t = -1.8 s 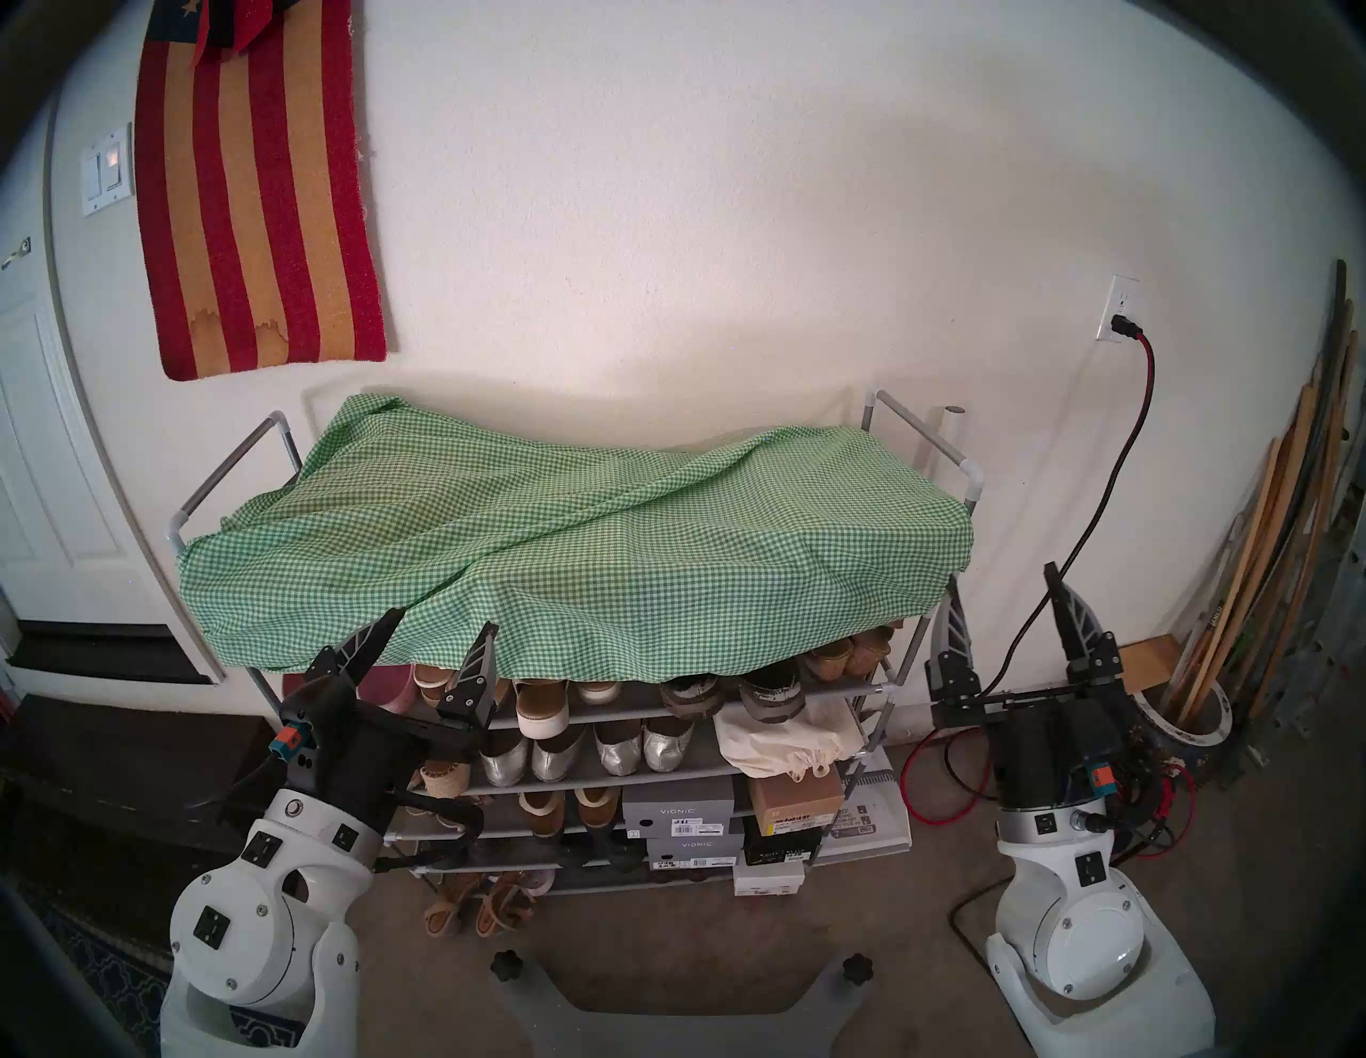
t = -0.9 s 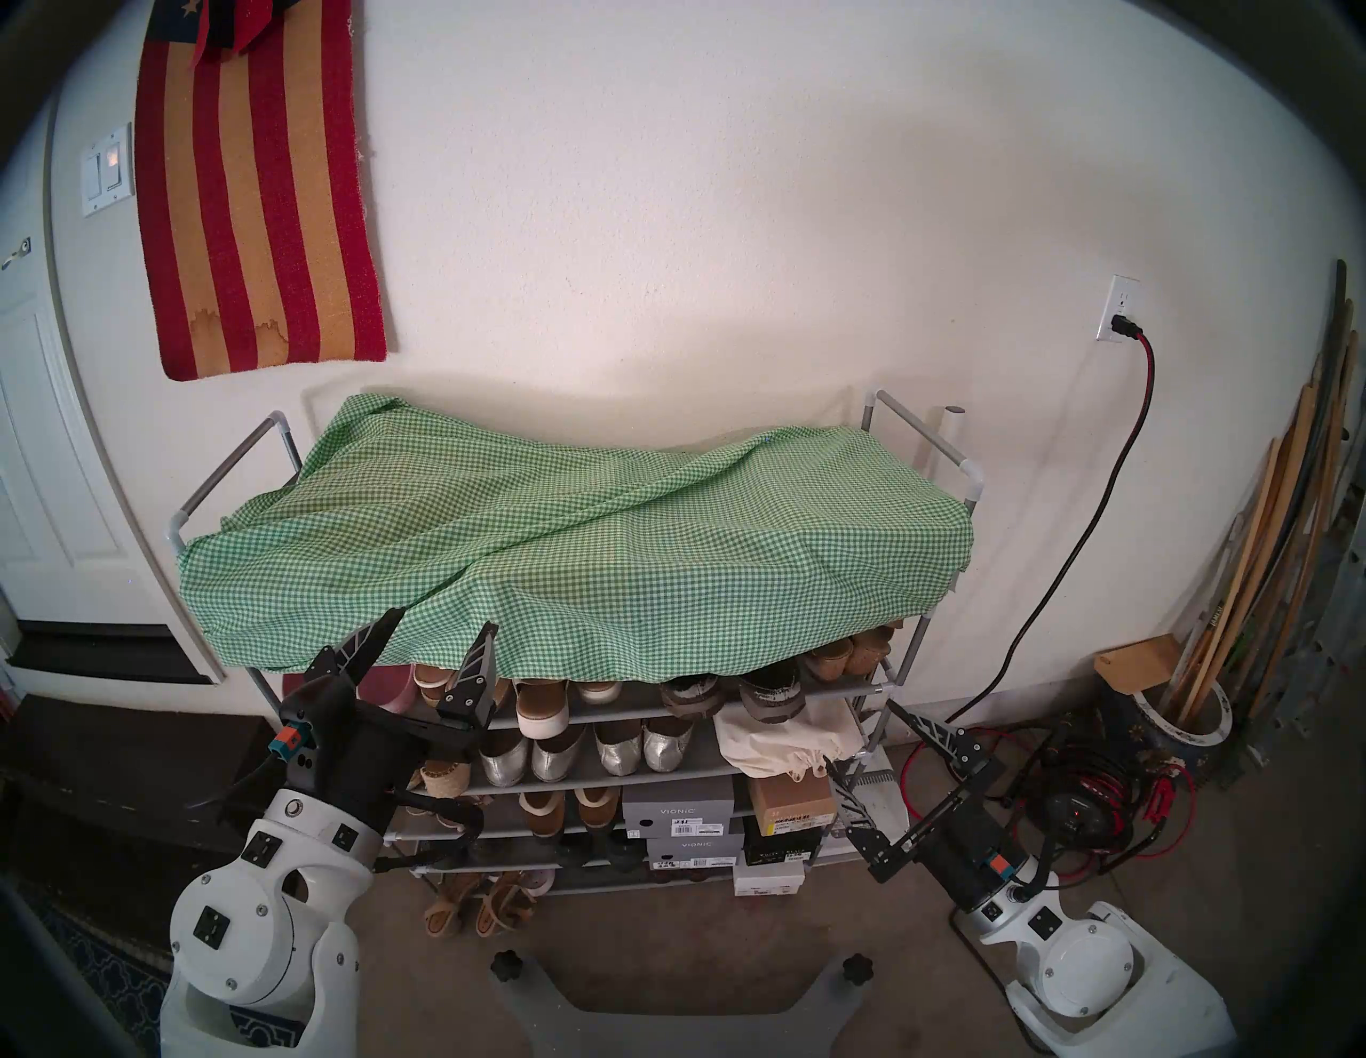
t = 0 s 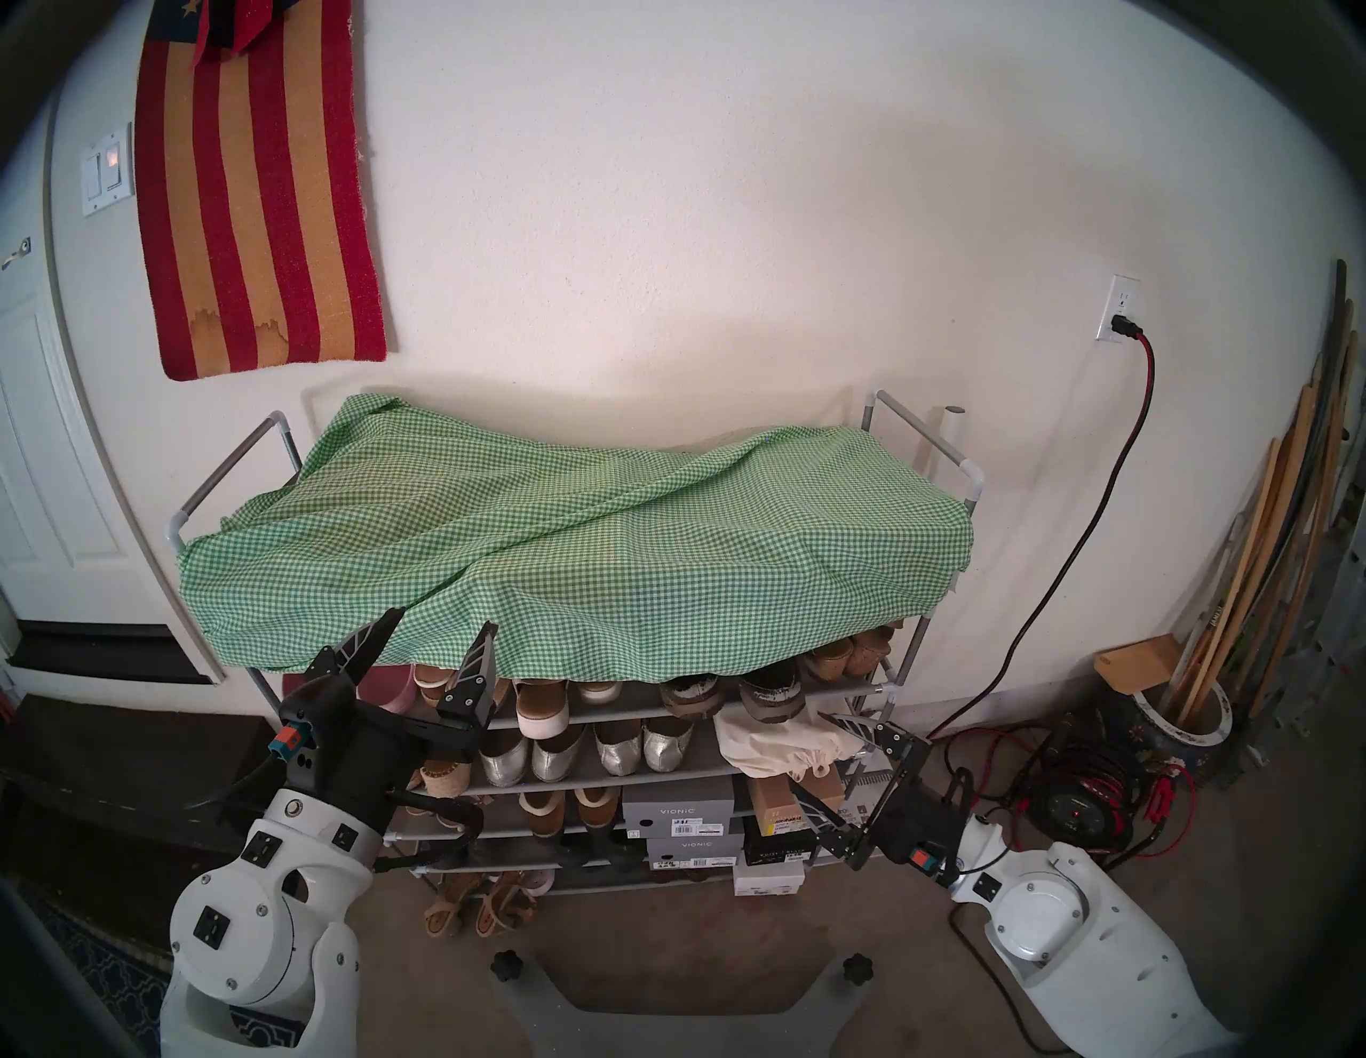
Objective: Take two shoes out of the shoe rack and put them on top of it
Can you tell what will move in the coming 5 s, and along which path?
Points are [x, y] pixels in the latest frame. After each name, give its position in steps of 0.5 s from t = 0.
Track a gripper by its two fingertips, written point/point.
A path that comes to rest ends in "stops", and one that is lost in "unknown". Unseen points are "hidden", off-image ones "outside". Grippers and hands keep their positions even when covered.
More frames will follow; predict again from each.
brown slip-on shoe: [760, 665] [760, 665] [760, 665] [760, 665] [760, 665] [761, 672] [763, 691] [765, 716] [766, 740] [762, 787] [768, 813]
robot's right gripper: [822, 713]/[789, 774] [799, 692]/[770, 748] [781, 677]/[756, 732] [771, 668]/[747, 721] [771, 659]/[748, 711] [763, 683]/[753, 709] [764, 694]/[755, 719] [779, 714]/[770, 743] [786, 774]/[779, 805] [796, 833]/[793, 869] [813, 857]/[813, 896]

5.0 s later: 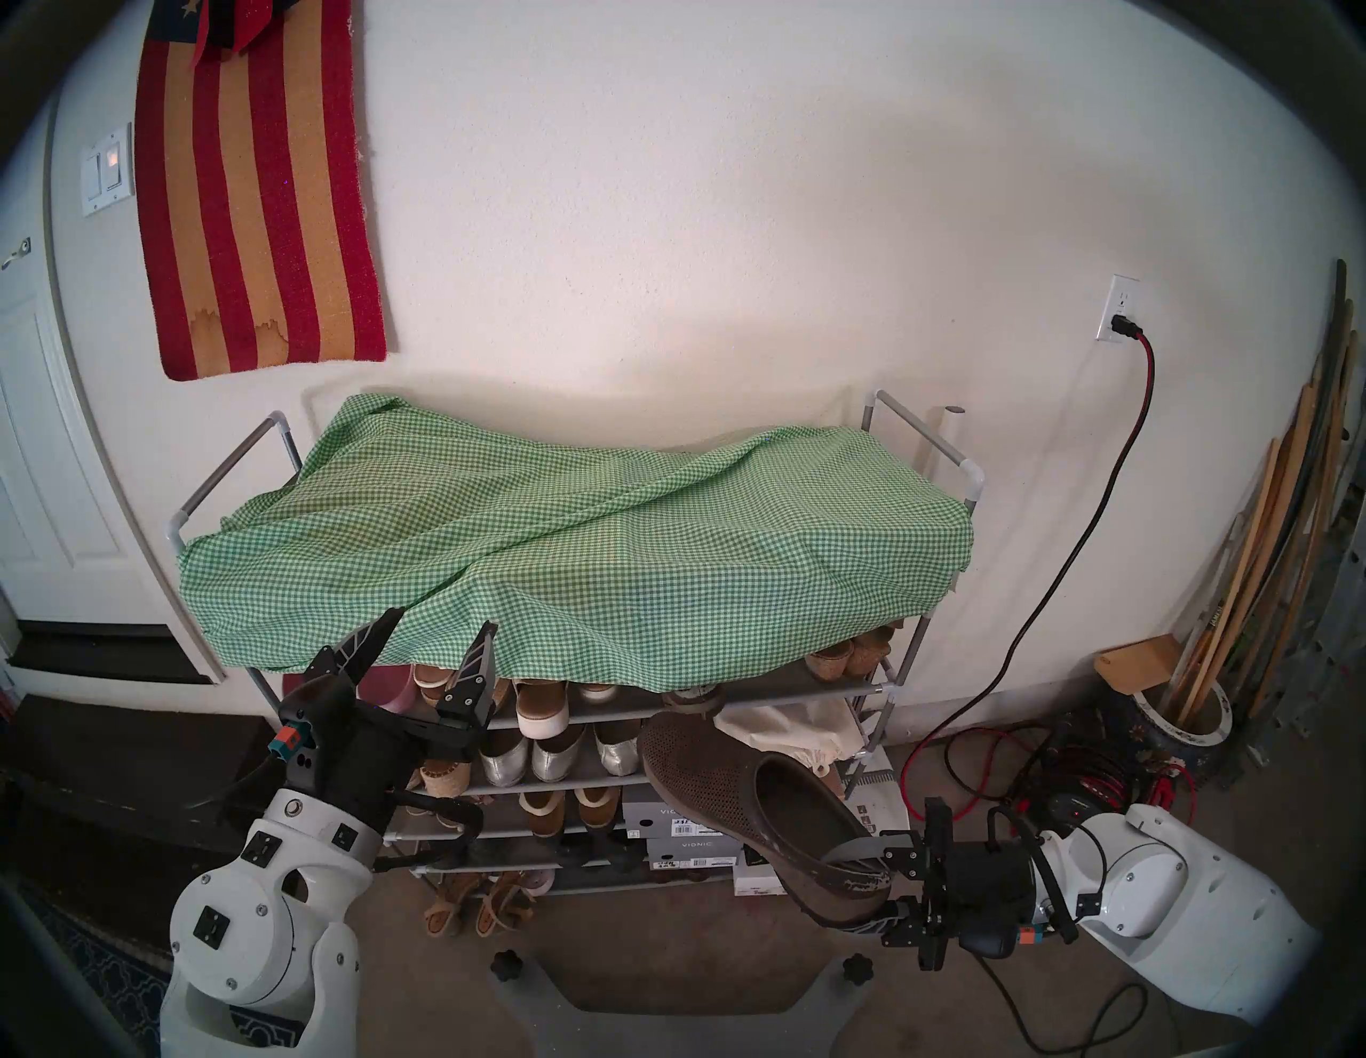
brown slip-on shoe: [768, 813] [768, 759] [771, 657] [776, 558] [799, 472] [811, 418] [797, 404] [800, 416] [809, 463] stops
robot's right gripper: [813, 857]/[813, 896] [822, 800]/[821, 841] [821, 697]/[814, 737] [820, 611]/[807, 649] [830, 512]/[812, 547] [828, 457]/[809, 490] [815, 427]/[802, 461] [822, 429]/[812, 464] [837, 452]/[830, 487] [868, 425]/[861, 507] [948, 368]/[935, 461]

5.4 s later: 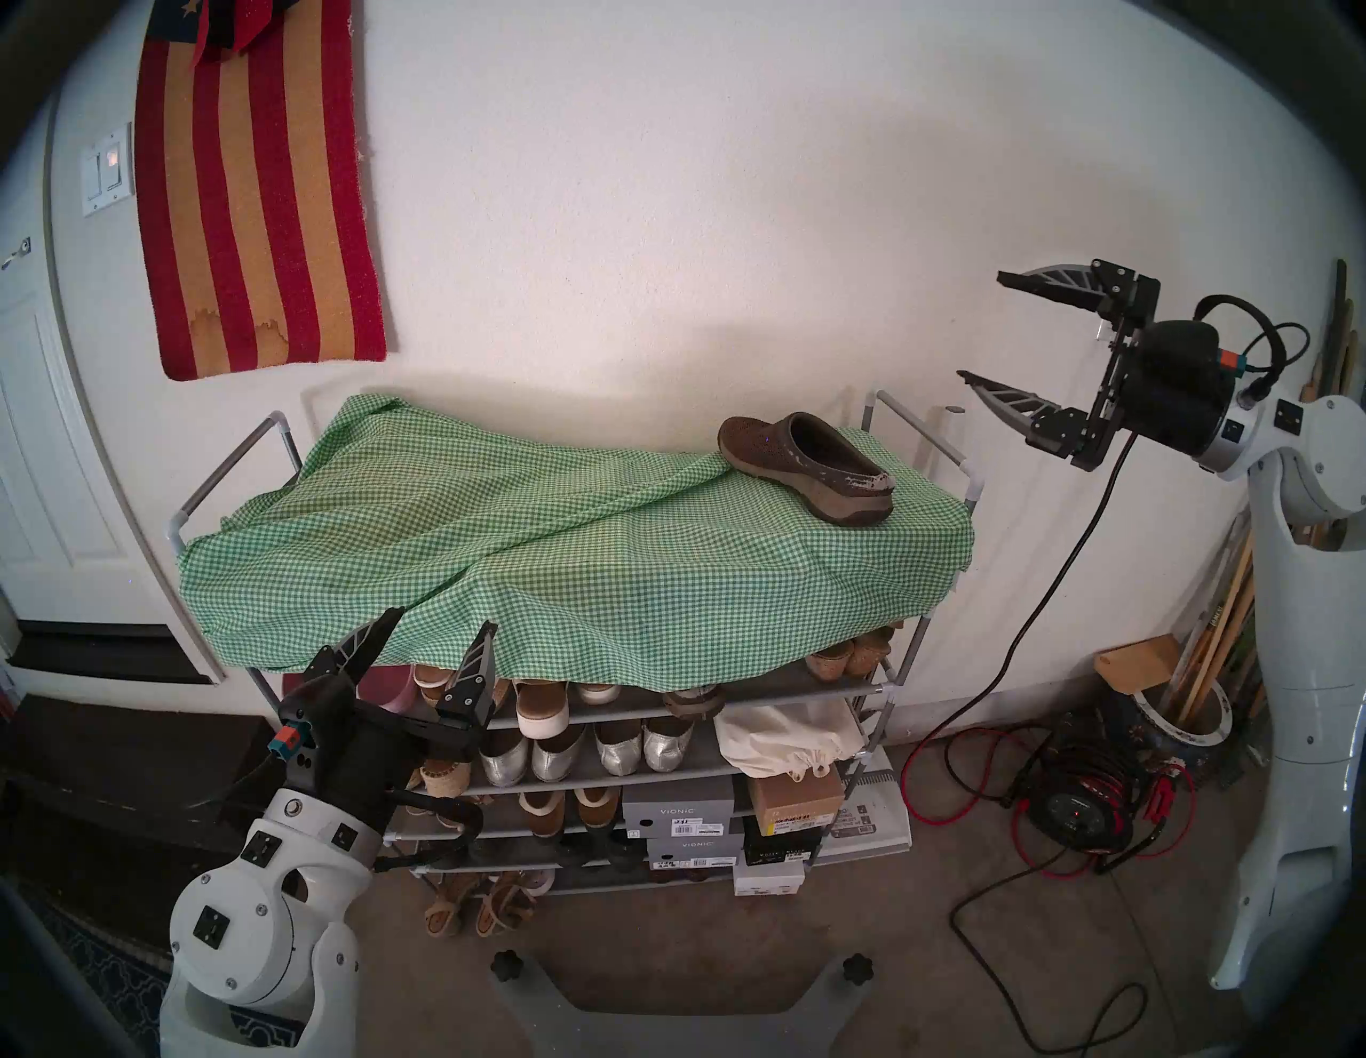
robot's left gripper: [402, 609]/[486, 622] [402, 609]/[486, 622] [402, 609]/[486, 622] [402, 609]/[486, 622] [480, 643]/[560, 682] [547, 752]/[609, 818] [616, 770]/[667, 842] [672, 759]/[714, 831] [706, 736]/[743, 807] [718, 722]/[746, 790] [713, 711]/[737, 775]
robot's right gripper: [1017, 281]/[975, 372] [1034, 344]/[984, 416] [1060, 461]/[1005, 505] [1129, 523]/[1061, 548] [1159, 550]/[1080, 561] [1164, 561]/[1082, 568] stops

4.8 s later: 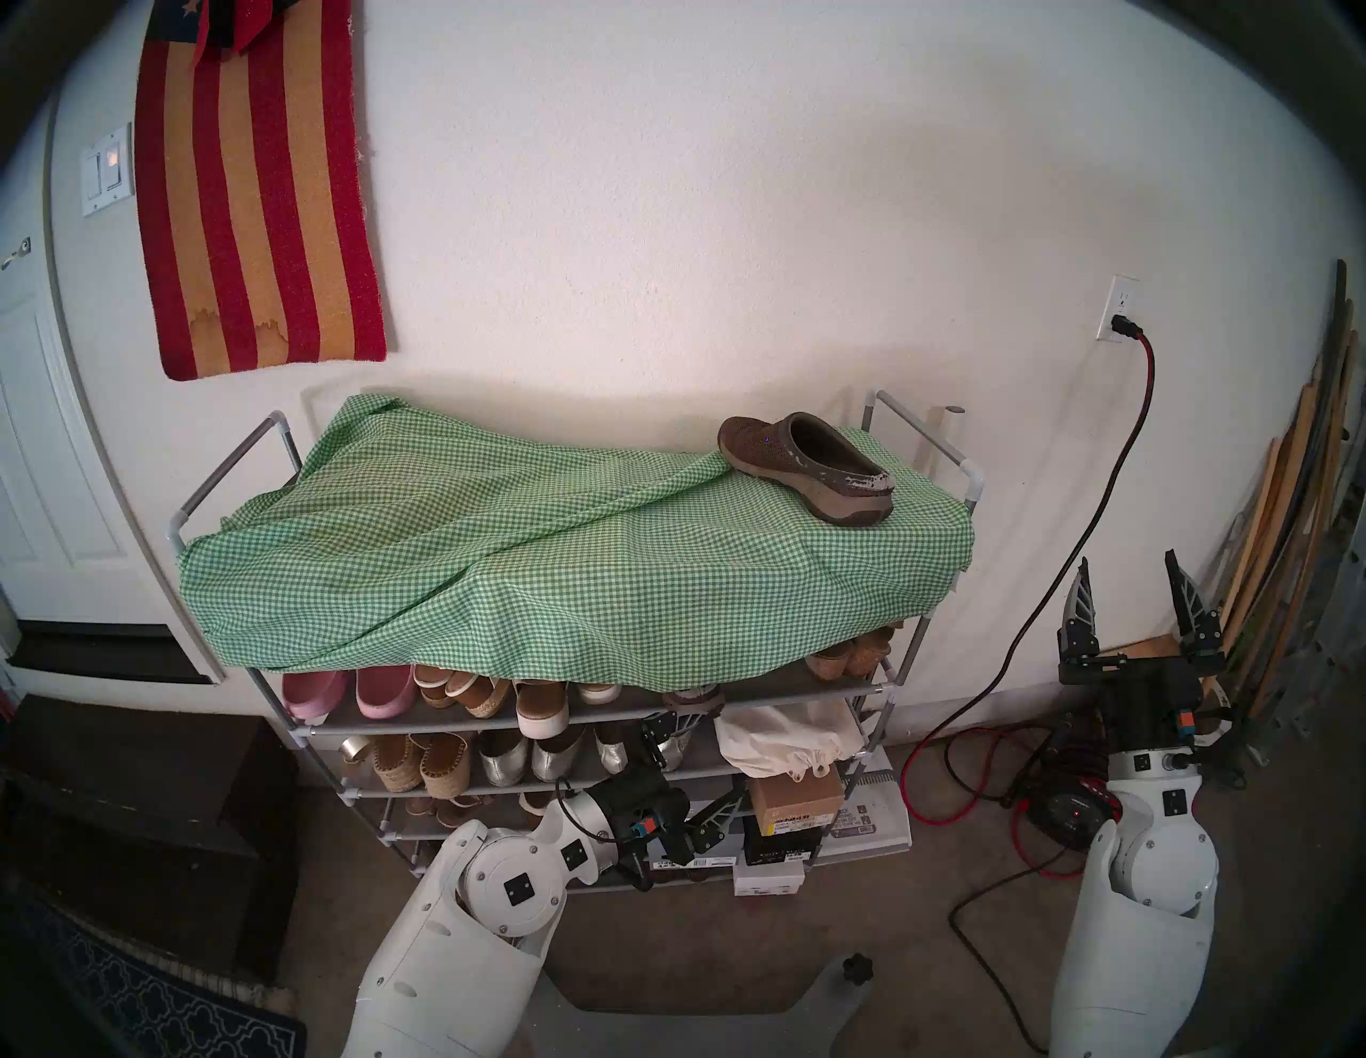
brown slip-on shoe: [685, 665] [685, 665] [685, 665] [685, 665] [687, 667] [698, 685] [715, 733] [711, 792] [660, 817] [624, 764] [607, 717]
robot's left gripper: [717, 714]/[742, 779] [709, 696]/[733, 757] [710, 675]/[734, 732] [692, 669]/[714, 722] [690, 659]/[715, 710] [709, 690]/[722, 716] [735, 757]/[747, 787] [725, 839]/[735, 873] [662, 843]/[675, 878] [638, 783]/[659, 821] [623, 720]/[653, 764]

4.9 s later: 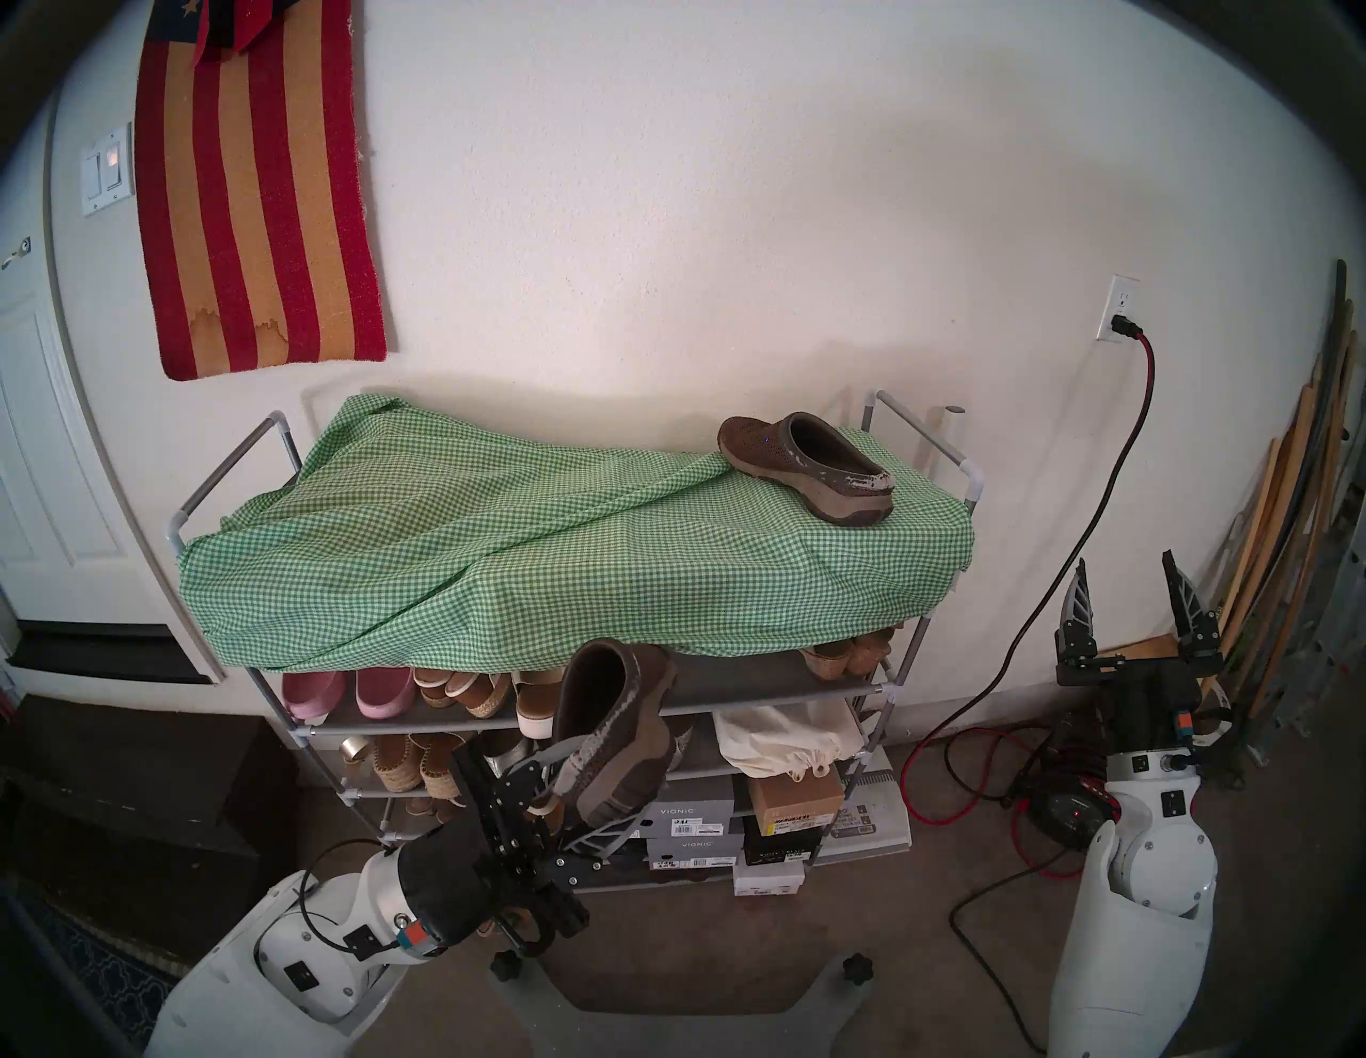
brown slip-on shoe: [610, 729] [593, 668] [534, 510] [558, 505] [578, 496] [601, 489] [616, 489] [629, 484] [636, 495] stops
robot's left gripper: [628, 731]/[656, 774] [598, 654]/[636, 707] [542, 479]/[587, 534] [582, 491]/[615, 533] [606, 483]/[635, 522] [634, 463]/[660, 499] [653, 490]/[670, 521] [683, 475]/[696, 504] [686, 461]/[702, 528] [646, 495]/[652, 582] [570, 494]/[579, 589]

